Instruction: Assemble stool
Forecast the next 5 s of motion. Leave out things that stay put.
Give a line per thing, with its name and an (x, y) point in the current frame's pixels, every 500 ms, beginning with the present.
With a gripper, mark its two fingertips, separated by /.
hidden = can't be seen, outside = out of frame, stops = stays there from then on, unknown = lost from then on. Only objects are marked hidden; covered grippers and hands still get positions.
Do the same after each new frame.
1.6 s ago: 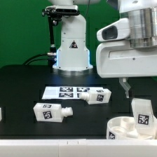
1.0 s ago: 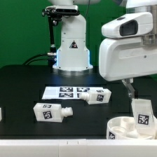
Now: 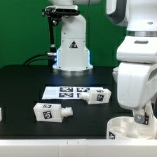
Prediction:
white stool leg: (144, 119) (145, 119) (146, 119) (147, 119) (149, 119) stops
gripper: (141, 120)/(149, 112) (137, 117)/(151, 114) (138, 116)/(155, 117) (143, 115)/outside (148, 114)/(156, 120) (150, 114)/(156, 121) (145, 102)/outside (142, 104)/outside (143, 106)/outside (148, 107)/outside (155, 119)/(154, 109)

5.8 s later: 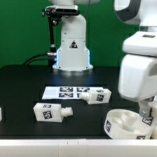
white stool leg: (149, 119) (141, 119) (132, 121) (125, 121) (124, 121) stops
round white stool seat: (128, 126) (128, 126) (130, 129) (131, 132) stops
gripper: (146, 115)/(154, 112) (139, 114)/(153, 113) (124, 115)/(142, 118) (120, 115)/(135, 119) (107, 96)/(137, 101) (105, 96)/(136, 101) (83, 91)/(109, 95) (72, 93)/(94, 97) (65, 94)/(87, 99) (57, 99)/(70, 105) (55, 98)/(56, 104)

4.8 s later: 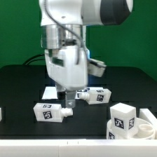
white stool leg: (52, 113) (52, 113) (51, 112) (44, 106) (41, 103) (42, 104) (42, 106) (43, 106) (45, 105) (43, 106) (42, 106)
gripper: (60, 100)/(68, 106) (47, 100)/(45, 107) (54, 109)/(53, 117) (46, 108)/(52, 111) (37, 104)/(48, 105) (36, 106)/(48, 105) (34, 106)/(54, 105) (35, 104)/(60, 102) (37, 103)/(61, 102) (32, 103)/(56, 102) (29, 107)/(50, 106)

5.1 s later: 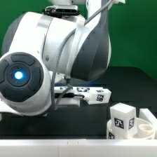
white stool leg: (41, 106) (48, 92) (61, 84) (73, 75) (93, 74) (116, 78) (140, 82) (147, 96) (149, 105) (149, 108) (147, 109)
gripper: (30, 107)/(49, 106) (40, 94)/(54, 93) (41, 90)/(55, 89) (71, 66)/(86, 66) (96, 67)/(112, 67) (106, 70)/(122, 70) (135, 77)/(152, 76) (138, 90)/(154, 89) (141, 99)/outside (141, 103)/outside (139, 103)/(155, 103)

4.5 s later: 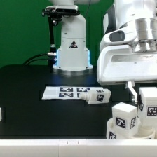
white stool leg: (125, 121) (124, 120) (124, 121) (124, 121) (123, 121) (123, 121) (122, 121) (122, 121) (123, 121) (125, 121) (126, 120)
round white stool seat: (131, 131) (129, 131) (129, 131) (129, 131) (129, 131) (127, 130) (126, 130) (126, 130) (126, 130) (127, 129) (127, 129)
white stool leg: (149, 108) (147, 109) (147, 110) (147, 110) (146, 110) (143, 110) (141, 109) (142, 109) (144, 110) (146, 111) (147, 111)
gripper: (141, 103)/outside (139, 103)/(155, 103) (134, 104)/outside (133, 104)/outside (136, 102)/outside (127, 101)/outside (129, 105)/(152, 107) (134, 105)/(148, 108) (141, 105)/(149, 111) (145, 104)/(149, 113) (142, 88)/outside

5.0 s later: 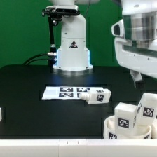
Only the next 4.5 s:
white stool leg: (126, 120) (126, 120) (126, 120) (126, 120) (127, 120) (129, 120) (128, 119) (127, 118) (125, 117) (123, 118)
white stool leg: (147, 111) (147, 111) (147, 111) (147, 111) (147, 111) (148, 111) (148, 111) (145, 112) (143, 111) (143, 112)
gripper: (142, 88)/outside (140, 91)/outside (140, 94)/outside (144, 99)/(156, 92) (146, 106)/(151, 98) (145, 104)/(150, 100) (140, 102)/(155, 102) (139, 101)/(156, 103) (141, 101)/(154, 105) (145, 102)/(149, 106)

